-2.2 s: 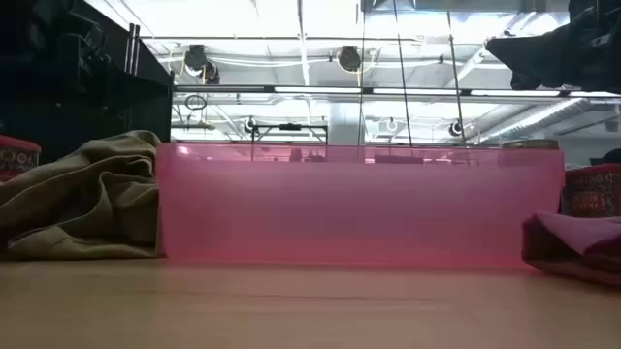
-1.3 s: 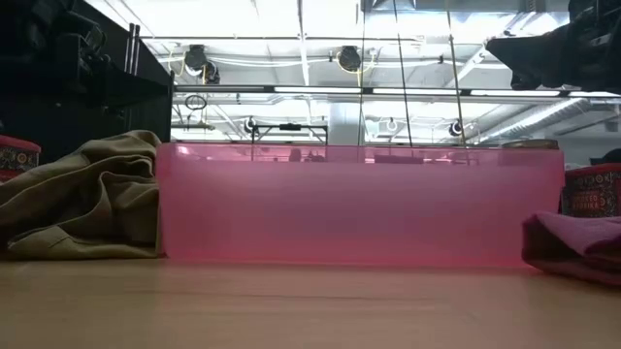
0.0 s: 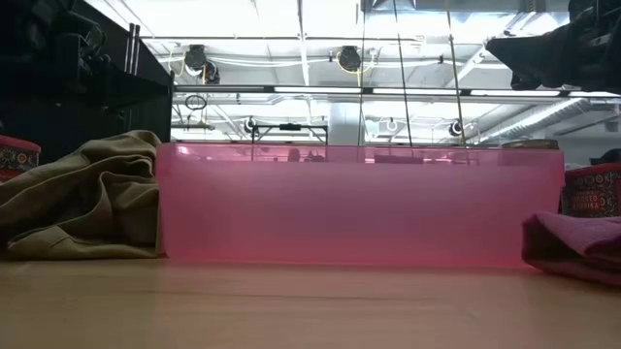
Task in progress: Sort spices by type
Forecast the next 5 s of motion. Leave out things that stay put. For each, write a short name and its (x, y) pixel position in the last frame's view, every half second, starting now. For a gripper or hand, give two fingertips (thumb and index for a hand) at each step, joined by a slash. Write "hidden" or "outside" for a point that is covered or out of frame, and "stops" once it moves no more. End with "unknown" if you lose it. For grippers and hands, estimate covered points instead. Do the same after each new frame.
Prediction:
robot's left gripper: (170, 93)/(169, 92) (170, 93)/(169, 92) (170, 93)/(169, 92) (170, 87)/(169, 85) (164, 44)/(162, 41) (183, 45)/(182, 42) (184, 27)/(183, 24) (199, 19)/(198, 15) (177, 50)/(178, 46) (138, 91)/(140, 89) (115, 140)/(120, 139)
robot's right gripper: (489, 46)/(489, 46) (489, 45)/(489, 45) (489, 46)/(489, 46) (489, 46)/(489, 46) (495, 28)/(495, 28) (487, 46)/(487, 46) (494, 15)/(494, 15) (469, 9)/(469, 9) outside outside (426, 1)/(426, 1)

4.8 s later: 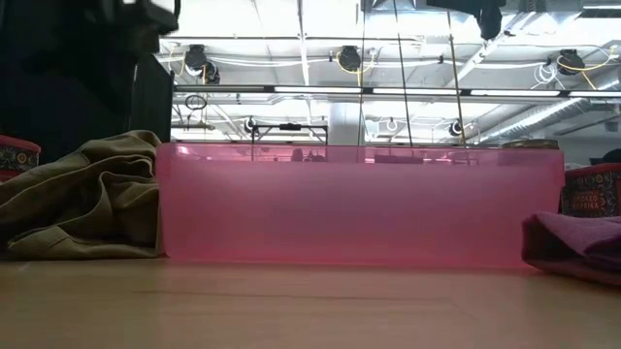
small spice jar with reddish contents: hidden hidden hidden hidden hidden hidden hidden (268, 56) (292, 96) hidden hidden
human hand: outside outside outside outside outside (99, 99)/(102, 109) (167, 116)/(171, 123) (223, 133)/(230, 138) outside outside outside
robot's left gripper: (127, 125)/(131, 124) (111, 152)/(131, 150) (135, 160)/(161, 157) (132, 179)/(159, 176) (131, 194)/(157, 195) (132, 203)/(157, 205) (130, 194)/(150, 195) (199, 96)/(216, 85) (293, 84)/(306, 74) (295, 156)/(307, 155) (287, 187)/(299, 188)
robot's right gripper: outside (426, 2)/(426, 2) (427, 3)/(427, 3) (427, 8)/(427, 8) (428, 13)/(428, 13) (428, 13)/(428, 13) (428, 13)/(428, 13) (429, 19)/(429, 19) (445, 28)/(445, 28) (461, 45)/(461, 45) (466, 55)/(466, 55)

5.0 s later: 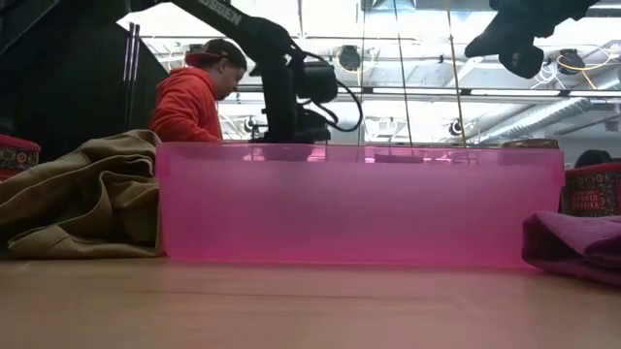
robot's left gripper: (287, 187)/(299, 188) (291, 192)/(303, 194) (291, 192)/(307, 193) (300, 156)/(314, 160) (341, 88)/(355, 88) (305, 66)/(316, 63) (217, 55)/(215, 52) (199, 31)/(194, 26) (200, 34)/(198, 38) (194, 56)/(190, 59) (176, 56)/(174, 49)
robot's right gripper: (466, 55)/(466, 55) (466, 59)/(466, 59) (466, 59)/(466, 59) (461, 50)/(461, 50) (455, 45)/(455, 45) (470, 9)/(470, 9) (469, 11)/(469, 11) (465, 4)/(465, 4) (433, 27)/(433, 27) (419, 53)/(419, 53) (444, 64)/(444, 64)

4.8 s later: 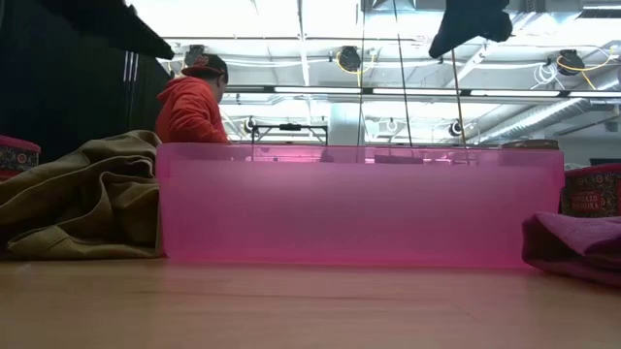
tall glass spice jar with metal lid: (532, 198) (532, 198) (532, 198) (532, 198) (532, 198) (532, 198) (532, 198) (532, 198) (535, 198) (499, 153) (460, 105)
human hand: outside outside outside outside (166, 112)/(172, 123) (82, 81)/(90, 101) outside outside outside outside outside
robot's left gripper: (177, 56)/(174, 51) (176, 58)/(174, 52) (177, 54)/(178, 52) (186, 28)/(189, 29) (191, 38)/(196, 40) (191, 39)/(197, 41) (193, 39)/(197, 40) (193, 39)/(197, 40) (193, 38)/(197, 40) (190, 27)/(198, 27) outside
robot's right gripper: (432, 56)/(432, 56) (489, 82)/(489, 82) (531, 87)/(531, 87) (506, 82)/(507, 84) (510, 105)/(517, 116) (502, 118)/(518, 127) (501, 123)/(520, 131) (504, 146)/(525, 154) (514, 168)/(535, 172) (487, 132)/(507, 142) (442, 69)/(461, 84)

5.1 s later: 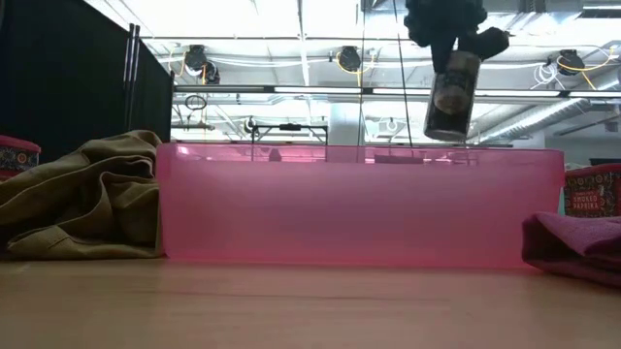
tall glass spice jar with metal lid: (452, 96) (462, 121) (466, 147) (470, 173) (465, 173) (470, 184) (465, 187) (461, 191) (460, 196) hidden hidden
robot's left gripper: outside outside (154, 0)/(174, 3) stops
robot's right gripper: (443, 75)/(462, 87) (452, 102)/(471, 108) (458, 136)/(478, 136) (458, 153)/(477, 153) (450, 153)/(469, 154) (461, 169)/(480, 170) (454, 172)/(473, 172) (451, 178)/(470, 179) (449, 181)/(471, 183) (441, 175)/(463, 177) (422, 134)/(442, 138)

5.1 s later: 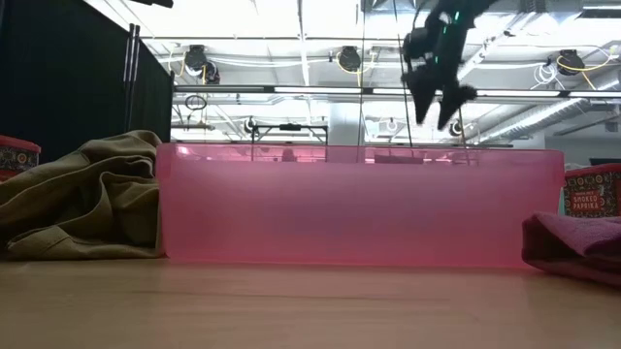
robot's left gripper: (154, 1)/(173, 4) (159, 2)/(179, 4) outside outside outside outside outside outside (51, 14)/outside (18, 72)/outside (32, 85)/outside
robot's right gripper: (418, 120)/(437, 125) (405, 61)/(419, 74) (405, 52)/(411, 74) (416, 25)/(413, 52) (431, 10)/(419, 33) outside/(426, 15) outside/(443, 12) outside/(443, 11) outside/(444, 13) outside/(445, 18) outside/(445, 18)

